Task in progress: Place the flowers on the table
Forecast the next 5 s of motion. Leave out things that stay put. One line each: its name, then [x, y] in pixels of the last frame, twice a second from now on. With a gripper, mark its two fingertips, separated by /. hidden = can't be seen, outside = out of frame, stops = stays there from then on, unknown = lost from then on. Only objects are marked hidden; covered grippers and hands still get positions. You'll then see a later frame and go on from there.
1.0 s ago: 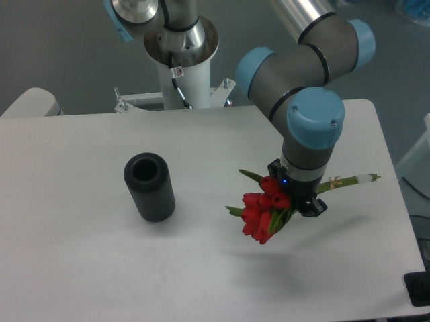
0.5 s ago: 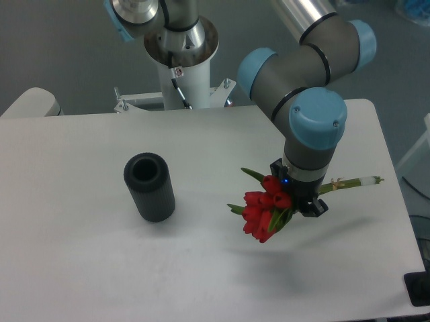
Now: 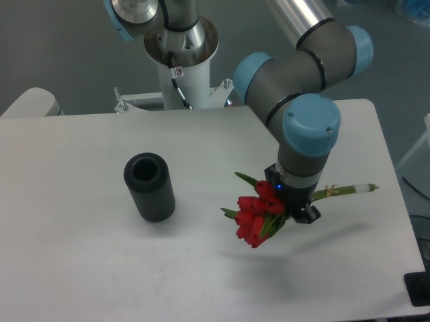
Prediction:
bouquet of red tulips: [291, 207] [266, 222] [245, 230] [216, 256] [195, 258] [185, 255] [190, 264] [193, 268] stops
gripper: [291, 213]/[288, 210] [260, 232]/[258, 229] [243, 234]/[241, 230] [218, 259]/[215, 256] [198, 261]/[194, 258] [191, 258]/[180, 251] [198, 265]/[171, 243] [208, 264]/[179, 239] [241, 261]/[211, 234] [269, 250]/[242, 219] [289, 244]/[264, 212]

